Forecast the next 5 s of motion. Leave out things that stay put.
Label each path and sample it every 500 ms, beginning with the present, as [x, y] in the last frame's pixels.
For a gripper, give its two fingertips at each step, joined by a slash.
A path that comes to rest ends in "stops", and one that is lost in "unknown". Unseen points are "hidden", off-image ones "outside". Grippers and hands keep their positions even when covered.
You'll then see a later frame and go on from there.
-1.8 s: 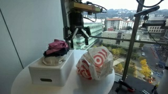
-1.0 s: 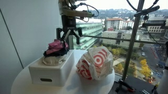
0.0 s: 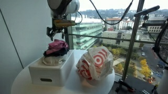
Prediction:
magenta cloth: [57, 46] [57, 46] [57, 47] [57, 47] [56, 40] [60, 30] [77, 27] [92, 35] [98, 41] [99, 44] [101, 49]
gripper: [62, 38]/[52, 40] [63, 42]/[55, 44] [62, 44]/[55, 46] [60, 46]/[59, 46] [58, 35]/[56, 35] [61, 16]/[60, 16] [77, 5]/[76, 5] [96, 16]/[94, 16] [100, 25]/[99, 25] [101, 29]/[100, 28] [103, 33]/[102, 33]

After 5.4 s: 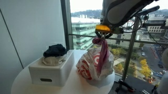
magenta cloth: [102, 53] [103, 61] [104, 64] [102, 65] [100, 66] [100, 68] stops
gripper: [102, 41]/[101, 41] [102, 52]/[101, 52] [109, 59]/[108, 59] [97, 54]/[96, 54] [95, 62]/[94, 62] [97, 59]/[93, 60] [100, 42]/[90, 45] [76, 27]/[64, 31] [57, 30]/[45, 32] [61, 39]/[51, 41] [62, 45]/[53, 47]

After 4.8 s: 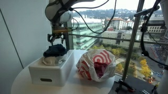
dark navy garment: [56, 51] [56, 51] [56, 51] [55, 46] [55, 33] [68, 27] [95, 31] [113, 48] [113, 43] [105, 30] [98, 40]
gripper: [62, 43]/[53, 45] [61, 48]/[55, 49] [57, 47]/[56, 48] [52, 37]/[51, 37] [54, 16]/[52, 16] [67, 5]/[65, 4] [96, 7]/[94, 6] [113, 26]/[112, 25] [113, 21]/[112, 21] [107, 10]/[106, 10] [97, 23]/[95, 22]

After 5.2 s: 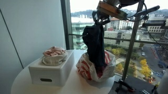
dark navy garment: [96, 45] [100, 53] [103, 60] [104, 65] [101, 63] [99, 64] [96, 62] [94, 62] [93, 61] stops
white and red plastic bag: [96, 66] [96, 66] [97, 67] [98, 67] [96, 66] [95, 66] [94, 65] [93, 64] [92, 64] stops
gripper: [96, 28]/[95, 27] [102, 35]/[101, 35] [106, 48]/[105, 48] [101, 56]/[100, 56] [94, 54]/[93, 54] [92, 60]/[91, 60] [87, 59]/[86, 59] [86, 57]/[81, 57] [90, 48]/[82, 48] [74, 41]/[63, 42] [66, 41]/[54, 43]

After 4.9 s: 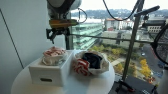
light pink cloth: [54, 52] [54, 52] [54, 52] [54, 52] [54, 52] [53, 52] [52, 44] [55, 31] [72, 29] [91, 36] [91, 46]
gripper: [65, 40]/[53, 43] [66, 42]/[54, 44] [64, 42]/[54, 44] [62, 47]/[53, 48] [61, 50]/[55, 52] [58, 50]/[57, 51] [53, 35]/[51, 35] [56, 19]/[54, 19] [74, 17]/[72, 16] [94, 26]/[92, 26] [93, 38]/[92, 38]

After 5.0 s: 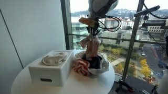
light pink cloth: [91, 46] [90, 52] [88, 55] [87, 58] stops
gripper: [93, 38]/[92, 38] [91, 48]/[90, 47] [91, 54]/[90, 54] [88, 63]/[87, 63] [90, 56]/[87, 55] [83, 43]/[76, 41] [67, 45]/[58, 44] [66, 54]/[57, 54] [67, 55]/[59, 56] [65, 55]/[62, 55] [62, 51]/[61, 51]

